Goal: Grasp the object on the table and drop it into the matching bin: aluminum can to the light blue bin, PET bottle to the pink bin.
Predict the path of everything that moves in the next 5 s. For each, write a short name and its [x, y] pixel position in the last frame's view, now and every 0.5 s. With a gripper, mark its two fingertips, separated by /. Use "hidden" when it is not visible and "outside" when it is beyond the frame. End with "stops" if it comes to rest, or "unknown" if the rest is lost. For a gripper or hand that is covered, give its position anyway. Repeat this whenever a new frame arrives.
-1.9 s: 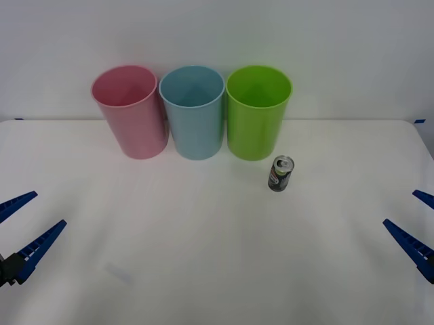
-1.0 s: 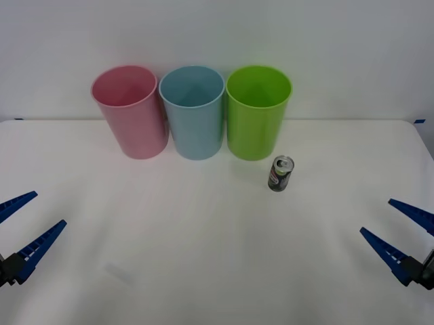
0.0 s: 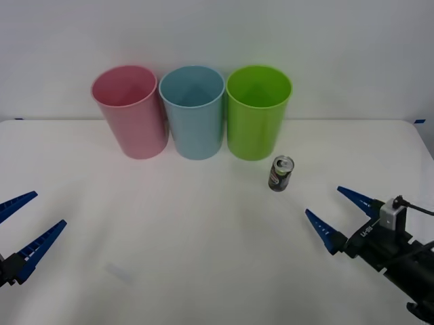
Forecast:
black aluminum soda can: [281, 173] [281, 173] [281, 173] [281, 173] [281, 173] [278, 175] [273, 177] [271, 170] [267, 156] [261, 138] [249, 106]
robot's right gripper: [311, 210]/[341, 189] [294, 201]/[323, 182] [277, 190]/[305, 173] [265, 183]/[293, 167] [256, 180]/[284, 164] [256, 177]/[279, 165] [265, 171]/[268, 170] [261, 167]/[264, 165] [259, 153]/[262, 151] [248, 131]/[250, 130] [236, 98]/[239, 97]

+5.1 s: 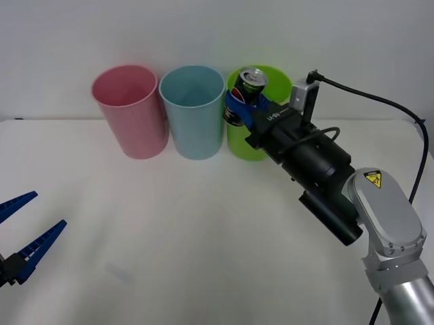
black aluminum soda can: [245, 96] [217, 74] [197, 56] [191, 52] [191, 53] hidden hidden hidden hidden hidden hidden
robot's right gripper: [232, 88]/[235, 87] [205, 65]/[209, 65] [185, 47]/[188, 47] [183, 45]/[186, 44] [179, 46]/[188, 44] [163, 48]/[204, 41] [177, 52]/[218, 43] [203, 78]/[242, 63] [236, 119]/[273, 98] [275, 158]/[310, 130] [310, 193]/[343, 163]

